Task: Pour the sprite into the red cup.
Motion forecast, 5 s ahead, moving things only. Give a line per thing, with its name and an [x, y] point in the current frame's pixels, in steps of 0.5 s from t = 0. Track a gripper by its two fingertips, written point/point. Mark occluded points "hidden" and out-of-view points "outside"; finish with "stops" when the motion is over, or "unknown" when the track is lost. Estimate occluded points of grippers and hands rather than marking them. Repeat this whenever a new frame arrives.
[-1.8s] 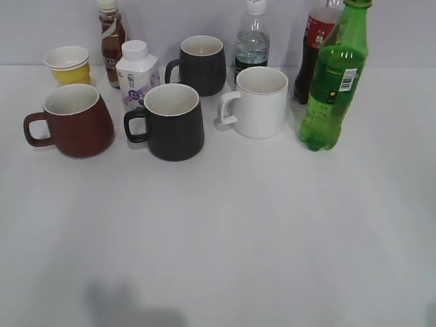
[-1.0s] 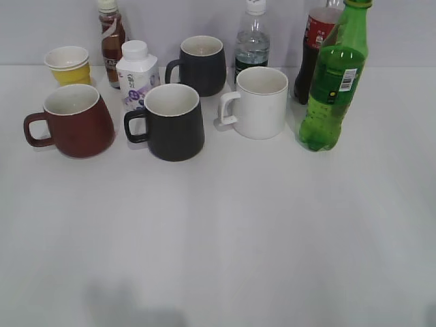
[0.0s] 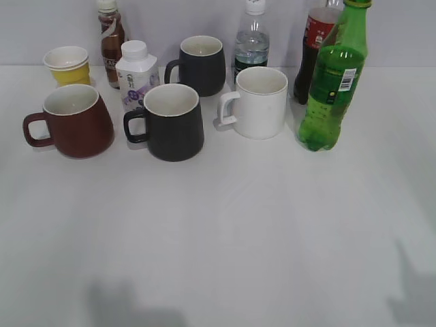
red mug: [74, 121] [74, 121] [74, 121] [74, 121] [75, 119] [76, 117] [72, 120] [67, 123] [88, 147] [145, 146] [205, 138]
green Sprite bottle: [334, 76] [334, 76] [334, 76] [334, 76] [334, 76] [334, 76] [334, 76] [334, 75] [338, 63] [343, 23] [318, 7]
robot's left gripper: outside outside outside/[3, 127] [15, 133]/[31, 135] [35, 121]/[50, 123] [48, 111]/[52, 111] [20, 93]/[25, 94] [27, 99]/[32, 101] [53, 116]/[58, 118] [118, 127]/[122, 130] [185, 102]/[189, 105]
robot's right gripper: outside outside outside outside outside [409, 91]/outside [337, 106]/[382, 92] [305, 101]/[341, 90] [303, 91]/[329, 83] [313, 6]/outside [289, 21]/outside

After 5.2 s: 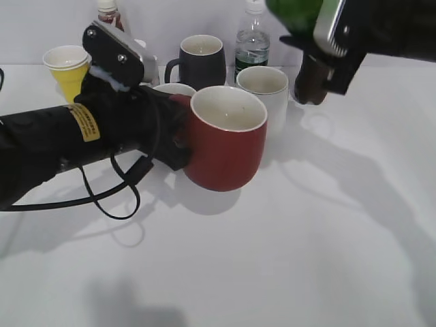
red mug: [221, 138] [223, 148] [225, 157] [226, 166] [227, 172] [226, 176] [226, 179] [226, 182] [226, 183] [226, 182] [222, 167]
green Sprite bottle: [305, 8] [302, 32] [299, 56] [298, 72] [300, 77] [300, 79] [300, 75] [300, 71] [300, 69] [300, 67] [294, 50]
robot's left gripper: [192, 105]/[196, 108] [195, 108]/[199, 111] [199, 119]/[202, 123] [201, 122]/[205, 126] [203, 127]/[207, 130] [202, 131]/[205, 135] [202, 131]/[206, 135] [204, 135]/[207, 139] [204, 135]/[207, 140] [204, 135]/[207, 140] [202, 126]/[205, 130]
robot's right gripper: [286, 36]/outside [295, 66]/[297, 27] [300, 76]/[296, 40] [303, 76]/[296, 40] [304, 75]/[295, 41] [304, 75]/[294, 41] [304, 66]/[295, 32] [305, 58]/[296, 24] [305, 58]/[296, 23] [305, 58]/[296, 23] [302, 60]/[299, 23]

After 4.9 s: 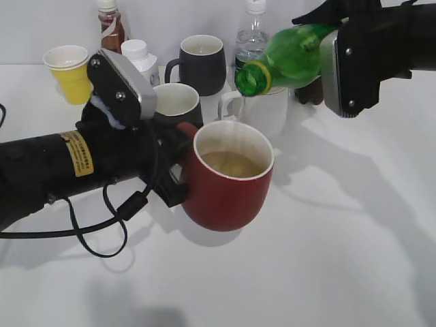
red mug: [225, 175] [205, 126] [144, 109] [83, 92] [57, 95] [68, 109] [75, 116] stops
green Sprite bottle: [294, 57] [297, 15] [321, 25] [345, 35] [360, 50] [360, 47] [356, 51] [349, 64] [348, 69] [347, 74] [345, 78]
robot's left gripper: [202, 129]/[206, 133] [170, 82]/[175, 85] [37, 16]/[42, 17] outside [24, 88]/[29, 89] [43, 110]/[47, 111] [34, 104]/[52, 106] [15, 106]/[35, 108] [14, 130]/[34, 132] outside outside
robot's right gripper: [303, 59]/[298, 22] [285, 52]/[296, 13] outside [328, 29]/[358, 22] [331, 63]/[359, 60] [331, 59]/[359, 56] [331, 60]/[359, 55] [318, 82]/[344, 77] [314, 94]/[343, 88] [319, 113]/[354, 106] [347, 175]/[387, 166]

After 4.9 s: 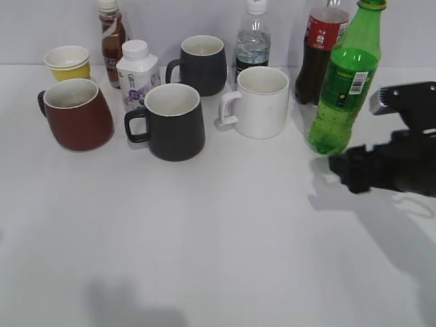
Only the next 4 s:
robot's right gripper: [337, 164]/[375, 156] outside outside stops

